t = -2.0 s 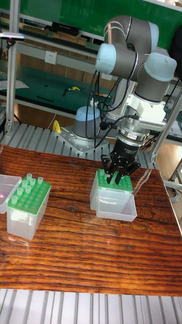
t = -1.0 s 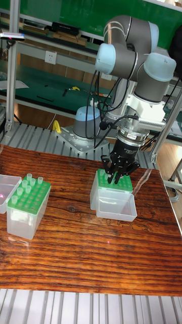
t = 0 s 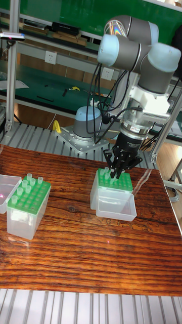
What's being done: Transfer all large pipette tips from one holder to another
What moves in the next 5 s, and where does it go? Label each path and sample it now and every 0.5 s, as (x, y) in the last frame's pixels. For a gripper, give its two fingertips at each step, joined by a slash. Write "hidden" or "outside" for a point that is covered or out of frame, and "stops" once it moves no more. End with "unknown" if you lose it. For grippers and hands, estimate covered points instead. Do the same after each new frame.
large clear pipette tip: (111, 187) (112, 173) (115, 164) (121, 158) (126, 152) (128, 149) (128, 149) (127, 148) (124, 149) (115, 150) (105, 150)
large clear pipette tip: (113, 190) (109, 190) (107, 190) stops
clear tip box with green rack: (113, 195) (108, 195) (105, 195) stops
black two-finger gripper: (112, 178)/(118, 179) (113, 164)/(119, 164) (117, 154)/(123, 154) (123, 146)/(129, 147) (129, 139)/(135, 139) (131, 135)/(137, 136) (130, 135)/(136, 136) (130, 135)/(136, 136) (126, 135)/(132, 136) (117, 136)/(123, 137) (106, 136)/(112, 137)

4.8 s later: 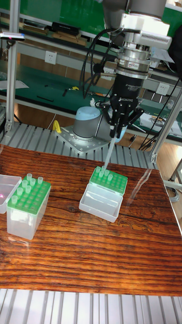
large clear pipette tip: (110, 151) (97, 148) (84, 145) (71, 143) (54, 152) (37, 161) (27, 167) (25, 169) (24, 168) (31, 167) (29, 170)
black two-finger gripper: (112, 137)/(118, 138) (98, 134)/(104, 134) (84, 130)/(90, 130) (70, 126)/(77, 127) (52, 135)/(60, 135) (35, 143)/(43, 143) (23, 149)/(32, 149) (22, 151)/(31, 151) (22, 150)/(30, 150) (29, 150)/(37, 151) (27, 154)/(35, 154)

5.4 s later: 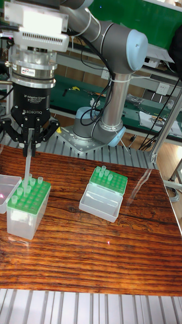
large clear pipette tip: (28, 172) (27, 174) (26, 176) (26, 177) (26, 178) (25, 178) (24, 178) (23, 200) (22, 211) stops
black two-finger gripper: (25, 156)/(33, 156) (25, 158)/(33, 158) (24, 160)/(32, 160) (24, 162)/(32, 162) (24, 162)/(32, 162) (23, 163)/(31, 162) (22, 163)/(31, 162) (21, 163)/(32, 162) (31, 160)/(42, 160) (49, 157)/(57, 156) (66, 153)/(72, 152)

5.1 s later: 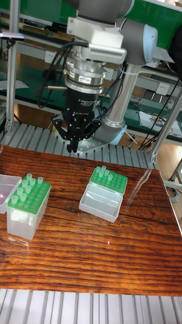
black two-finger gripper: (69, 152)/(75, 152) (66, 150)/(74, 149) (83, 158)/(91, 157) (100, 170)/(108, 169) (106, 173)/(114, 173) (107, 172)/(114, 171) (107, 171)/(115, 170) (109, 174)/(117, 174) (110, 177)/(118, 177) (110, 176)/(118, 176) (109, 178)/(117, 177)

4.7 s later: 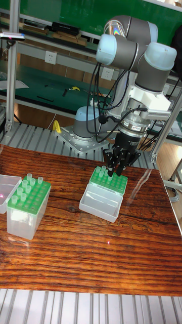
large clear pipette tip: (106, 189) (106, 189) (106, 189) (106, 189) (107, 189) (107, 189) (107, 185) (110, 178) (111, 171) (113, 164) (114, 157)
black two-finger gripper: (110, 176)/(118, 176) (108, 178)/(116, 178) (108, 179)/(115, 178) (108, 179)/(114, 179) (108, 179)/(114, 179) (109, 179)/(113, 179) (110, 175)/(114, 175) (112, 168)/(117, 168) (113, 159)/(118, 159) (114, 151)/(120, 151) (116, 144)/(122, 144)

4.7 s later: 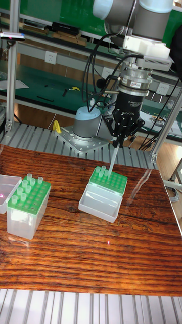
large clear pipette tip: (113, 161) (115, 155) (116, 149) (108, 147) (97, 145) (91, 146) (82, 149) (70, 155) (58, 161) (52, 163) (46, 165)
black two-finger gripper: (115, 147)/(121, 147) (116, 141)/(122, 142) (118, 136)/(124, 136) (109, 132)/(115, 133) (98, 130)/(104, 130) (91, 130)/(98, 131) (82, 133)/(89, 133) (70, 138)/(77, 139) (58, 143)/(65, 144) (51, 146)/(59, 146) (45, 148)/(53, 149)

